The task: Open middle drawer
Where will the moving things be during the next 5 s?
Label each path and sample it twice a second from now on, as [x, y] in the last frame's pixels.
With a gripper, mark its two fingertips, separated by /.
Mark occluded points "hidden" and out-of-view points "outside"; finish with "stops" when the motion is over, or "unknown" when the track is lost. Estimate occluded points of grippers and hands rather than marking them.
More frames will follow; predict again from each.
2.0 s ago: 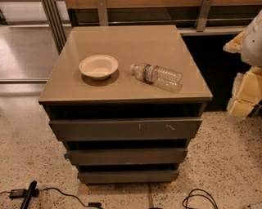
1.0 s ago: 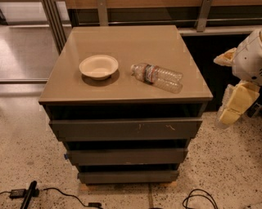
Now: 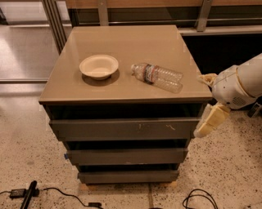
robot gripper: [197, 78]/[196, 136] [197, 81]/[196, 146] [194, 99]/[195, 168] [190, 124]/[192, 196] [183, 134]/[184, 202] [175, 136]/[174, 196] [171, 136]/[166, 187] [168, 137]/[163, 187] [167, 142]/[163, 192] [162, 142]/[158, 188] [159, 142]/[155, 186]

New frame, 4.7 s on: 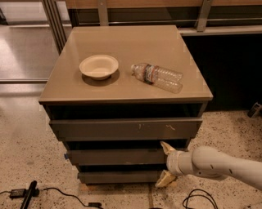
robot gripper: [160, 142]/[156, 186] [159, 142]/[155, 186] [157, 143]/[153, 185] [157, 143]/[152, 184] [157, 143]/[151, 179] [156, 146]/[152, 167] [156, 149]/[152, 163] [155, 152]/[153, 162] [154, 156]/[153, 160] stops

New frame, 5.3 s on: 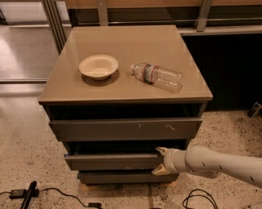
gray drawer: [127, 157] [127, 157] [127, 157] [127, 157] [127, 157] [127, 157] [127, 158] [126, 159] [126, 159] [126, 161] [126, 163]
robot gripper: [156, 149]/[152, 173] [160, 140]/[154, 181] [161, 140]/[154, 181] [163, 141]/[153, 180] [164, 144]/[155, 184] [163, 146]/[155, 180] [160, 149]/[154, 168] [159, 152]/[156, 163] [158, 153]/[156, 165] [158, 158]/[156, 167] [158, 164]/[156, 173]

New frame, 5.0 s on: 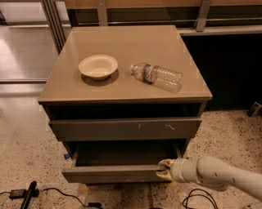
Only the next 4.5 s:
gray drawer: [126, 163] [126, 163] [126, 163] [126, 163] [126, 163] [126, 166] [126, 168] [126, 173] stops
robot gripper: [158, 164]/[156, 173] [158, 164]/[156, 173] [159, 162]/[156, 175] [160, 159]/[155, 176] [160, 156]/[155, 178] [162, 165]/[158, 180] [163, 173]/[160, 183] [163, 182]/[160, 193] [161, 185]/[158, 195] [161, 185]/[158, 195]

